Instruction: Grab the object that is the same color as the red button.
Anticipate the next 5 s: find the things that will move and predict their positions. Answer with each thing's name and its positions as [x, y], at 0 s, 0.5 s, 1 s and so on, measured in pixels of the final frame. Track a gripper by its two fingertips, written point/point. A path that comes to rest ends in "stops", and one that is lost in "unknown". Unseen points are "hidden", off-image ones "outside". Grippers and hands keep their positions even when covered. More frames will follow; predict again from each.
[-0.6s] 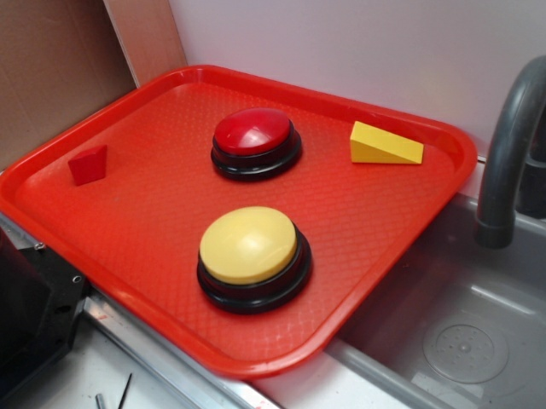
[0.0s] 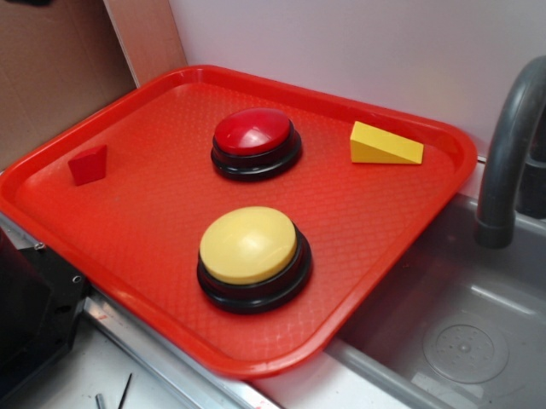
red wedge block: [89, 165] [90, 165] [90, 165] [91, 165] [88, 165] [84, 166] [82, 166] [82, 166] [82, 166] [84, 168] [71, 147]
robot's right gripper: outside/[49, 7] [38, 29]/[104, 30] [29, 116]/[92, 106] [63, 155]/[122, 145] [75, 169]/[133, 157] [35, 180]/[94, 164] [51, 153]/[102, 151] [52, 126]/[93, 137] [72, 153]/[112, 165] [85, 159]/[119, 172] [87, 155]/[116, 166]

